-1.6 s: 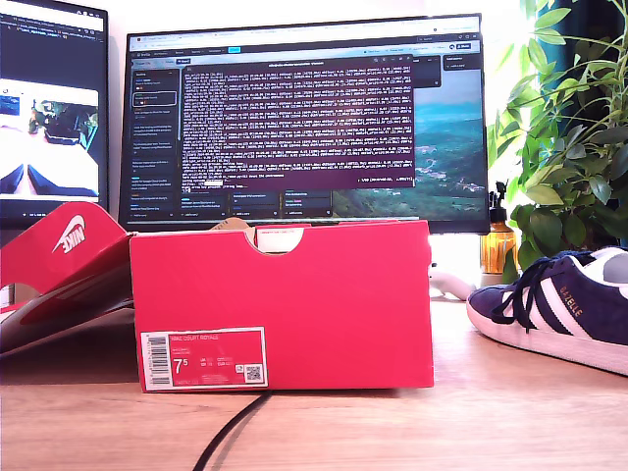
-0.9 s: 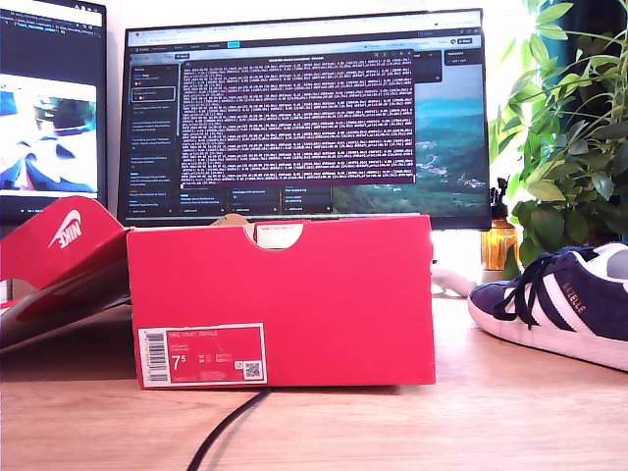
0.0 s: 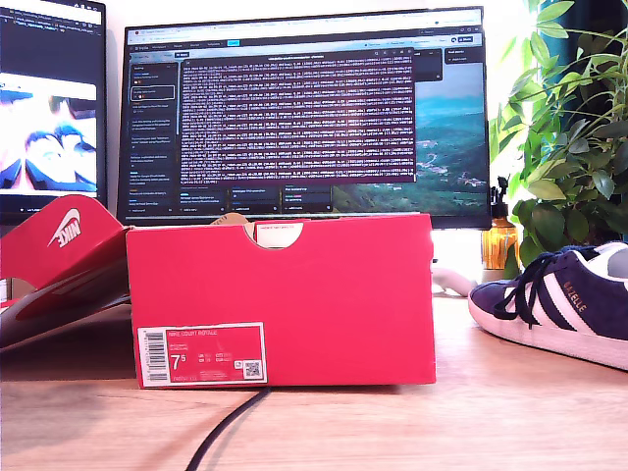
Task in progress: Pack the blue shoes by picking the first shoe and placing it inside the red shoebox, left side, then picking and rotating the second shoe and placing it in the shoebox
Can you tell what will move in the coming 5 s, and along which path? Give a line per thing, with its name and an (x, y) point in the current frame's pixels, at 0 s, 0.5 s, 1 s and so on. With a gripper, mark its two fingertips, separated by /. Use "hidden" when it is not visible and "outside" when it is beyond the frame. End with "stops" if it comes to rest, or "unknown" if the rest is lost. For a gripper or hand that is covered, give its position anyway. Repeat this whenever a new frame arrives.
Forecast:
blue sneaker with white stripes: (585, 310) (585, 310) (585, 310) (585, 310) (576, 300) (567, 290) (498, 149) (379, 137) (311, 179) (278, 226) (268, 272)
right gripper: outside outside outside (610, 306)/(626, 280) (570, 305)/(586, 288) (530, 304)/(546, 296) (444, 157)/(463, 161) (334, 113)/(351, 124) (269, 155)/(286, 166) (239, 202)/(255, 212) (234, 247)/(250, 256)

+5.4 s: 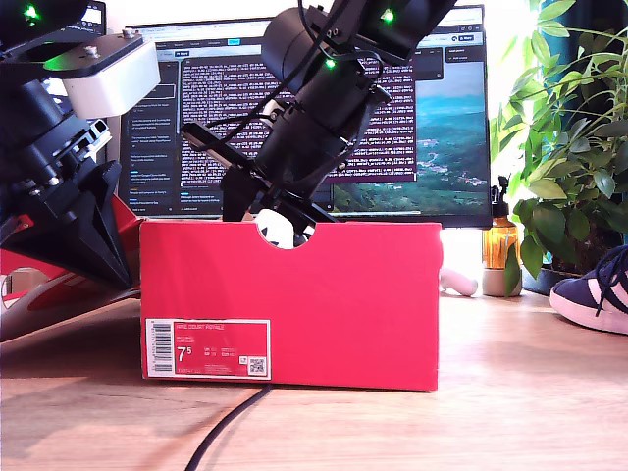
blue sneaker with white stripes: (263, 287) (261, 296) (261, 296) (261, 296) (261, 296) (261, 296) (244, 294) (238, 294) stops
right gripper: (220, 267)/(237, 276) (210, 257)/(241, 269) (251, 222)/(281, 233) (297, 184)/(324, 193) (326, 206)/(337, 208) (322, 274)/(329, 275) (297, 281)/(304, 283) (293, 279)/(301, 281) (302, 282)/(316, 284) (319, 287)/(343, 290) (330, 228)/(360, 233)

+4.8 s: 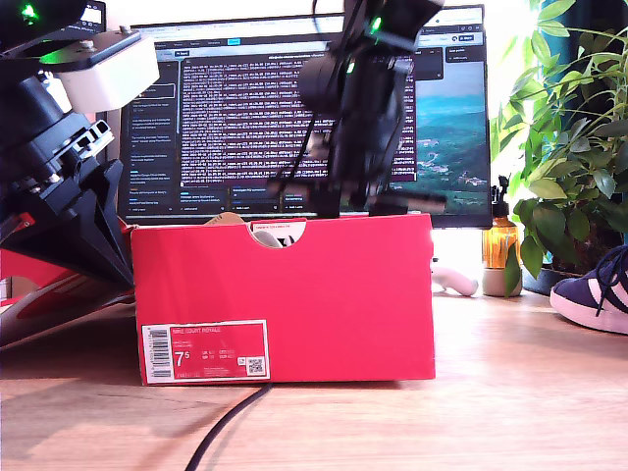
blue sneaker with white stripes: (622, 294) (622, 294) (622, 294) (622, 294) (622, 294) (622, 294) (622, 294) (622, 294) (617, 290) (606, 246) (552, 165)
right gripper: (329, 290)/(359, 293) (332, 134)/(361, 143) (463, 133)/(498, 131) (521, 123)/(556, 114) outside outside outside outside outside outside outside

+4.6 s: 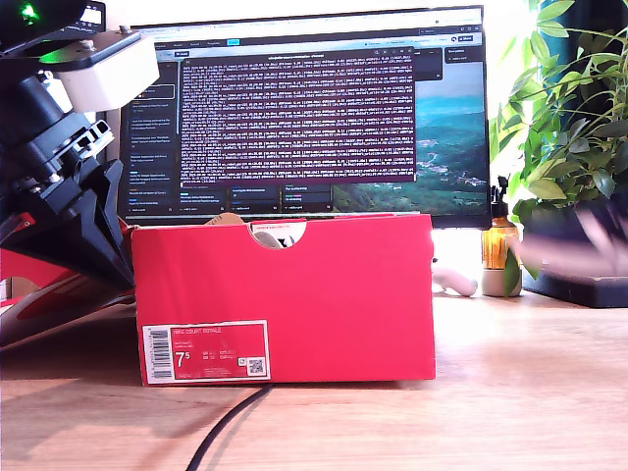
blue sneaker with white stripes: (603, 235) (539, 148) (475, 60) (419, 36) (376, 107) (363, 172) (369, 233) hidden hidden hidden hidden
left gripper: (129, 291)/(134, 286) (130, 291)/(135, 286) (130, 291)/(135, 286) (130, 291)/(135, 286) (130, 291)/(135, 286) (132, 291)/(137, 285) (134, 290)/(139, 284) (135, 289)/(140, 283) (136, 289)/(141, 283) (137, 289)/(142, 283) (126, 279)/(132, 273)
right gripper: outside outside outside outside (385, 106)/(394, 112) (378, 144)/(387, 150) (366, 208)/(376, 213) (355, 207)/(364, 211) (345, 163)/(354, 165) (336, 119)/(343, 119) (358, 110)/(364, 109)

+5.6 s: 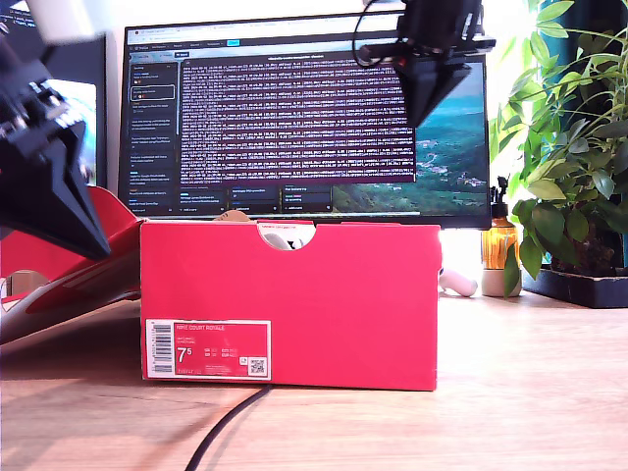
left gripper: (103, 261)/(110, 253) (77, 222)/(83, 216) (56, 191)/(62, 186) outside outside outside outside outside outside outside outside
right gripper: (411, 128)/(416, 128) (490, 141)/(495, 141) (559, 151)/(565, 151) (594, 146)/(600, 146) (611, 156)/(615, 156) (625, 169)/(626, 169) outside outside outside outside outside

